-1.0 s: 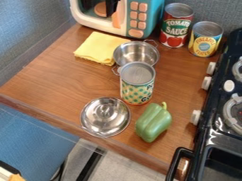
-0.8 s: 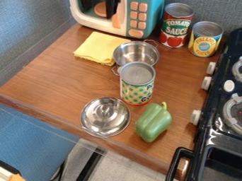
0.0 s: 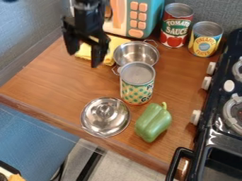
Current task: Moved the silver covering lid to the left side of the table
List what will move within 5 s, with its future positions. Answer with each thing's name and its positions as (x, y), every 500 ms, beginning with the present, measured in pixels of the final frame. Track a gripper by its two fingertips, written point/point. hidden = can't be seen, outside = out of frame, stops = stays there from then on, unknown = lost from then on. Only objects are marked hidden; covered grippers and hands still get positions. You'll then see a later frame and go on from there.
silver pot lid: (105, 117) (105, 117) (105, 116) (107, 112) (105, 106) (98, 93) (82, 68) (59, 59) (49, 61) (47, 65) (48, 66)
green polka-dot can: (137, 83) (137, 83) (137, 83) (140, 82) (143, 81) stops
black robot gripper: (71, 54)/(94, 67) (82, 89)/(105, 105) (88, 106)/(110, 123) (94, 107)/(108, 116) (94, 101)/(104, 107) (85, 87)/(97, 94) (70, 65)/(80, 68) (49, 57)/(58, 59) (40, 59)/(50, 60) (36, 62)/(49, 64) (31, 63)/(52, 66)

